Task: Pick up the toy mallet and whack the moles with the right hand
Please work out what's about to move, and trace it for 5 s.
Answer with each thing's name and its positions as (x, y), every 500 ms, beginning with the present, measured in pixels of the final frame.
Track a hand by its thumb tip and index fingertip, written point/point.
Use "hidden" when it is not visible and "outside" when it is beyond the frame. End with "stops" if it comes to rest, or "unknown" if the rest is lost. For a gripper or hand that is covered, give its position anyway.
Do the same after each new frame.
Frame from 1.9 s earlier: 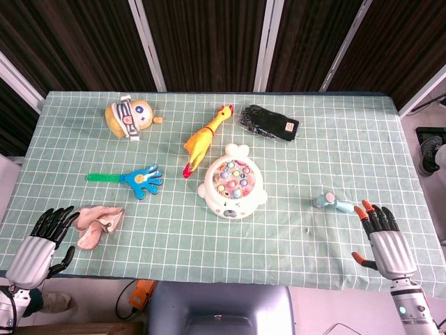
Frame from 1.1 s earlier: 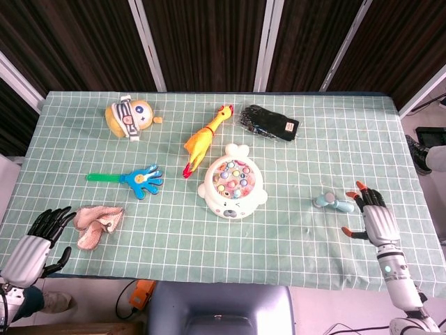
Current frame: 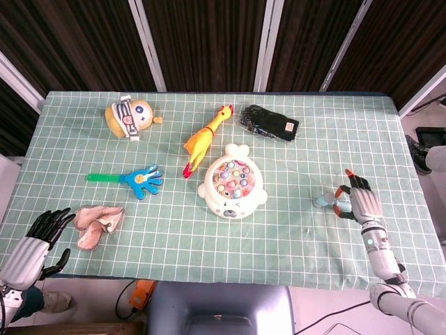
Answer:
light blue toy mallet: (333, 203) (333, 203) (333, 203) (333, 203) (333, 202) (337, 201) (340, 200) (342, 200) (344, 200) stops
right robot hand: (334, 206)/(336, 195) (331, 206)/(333, 195) (330, 206)/(332, 195) (329, 206)/(331, 195) (328, 205)/(331, 195) (332, 203)/(334, 193) (333, 204)/(337, 193) (334, 204)/(340, 194) (336, 203)/(344, 197) stops

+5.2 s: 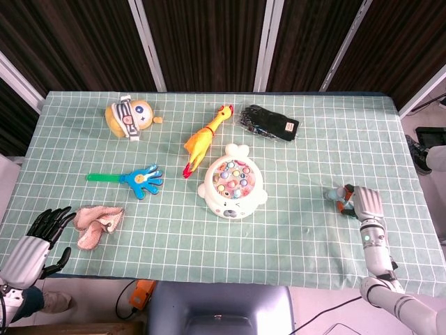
light blue toy mallet: (346, 199) (344, 200) (333, 184) (276, 179) (247, 184) (242, 186) (240, 188) (240, 184) (238, 181) (237, 179) (233, 174)
left robot hand: (69, 248)/(75, 214) (68, 248)/(74, 214) (67, 249)/(73, 214) (61, 247)/(66, 213) (58, 247)/(62, 212) (57, 247)/(61, 212) (56, 247)/(59, 211) (54, 247)/(57, 211) (52, 246)/(55, 210) (51, 246)/(54, 210) (48, 245)/(50, 208)
right robot hand: (339, 202)/(346, 198) (337, 203)/(345, 198) (328, 189)/(336, 182) (273, 183)/(279, 176) (249, 190)/(252, 181) (245, 192)/(247, 183) (243, 195)/(245, 186) (244, 191)/(245, 181) (240, 188)/(242, 180) (240, 186)/(241, 177) (235, 182)/(237, 173)

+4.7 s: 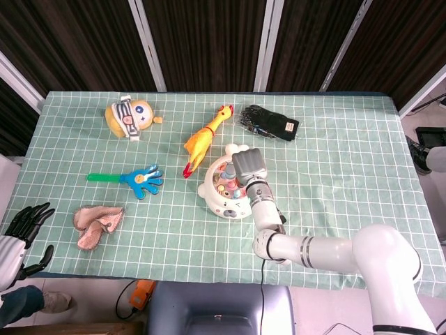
light blue toy mallet: (236, 173) (231, 174) (230, 174) (269, 182) (302, 194) (315, 202) (317, 203) (320, 202) (323, 201) stops
left robot hand: (51, 246)/(54, 210) (46, 244)/(48, 207) (45, 244)/(47, 208) (51, 246)/(54, 210) (58, 246)/(62, 211) (61, 246)/(66, 211) stops
right robot hand: (238, 181)/(240, 172) (233, 182)/(235, 173) (232, 182)/(234, 173) (267, 188)/(269, 178) (298, 198)/(303, 189) (311, 206)/(316, 198) (312, 207)/(318, 199) (315, 207)/(320, 198) (319, 206)/(323, 196) (321, 204)/(323, 191) (323, 203)/(322, 184)

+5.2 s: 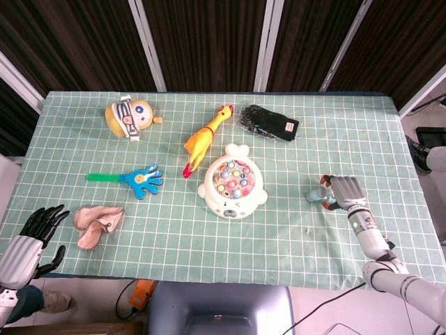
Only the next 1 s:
right robot hand: (323, 203)/(321, 182) (325, 208)/(323, 178) (337, 240)/(335, 195)

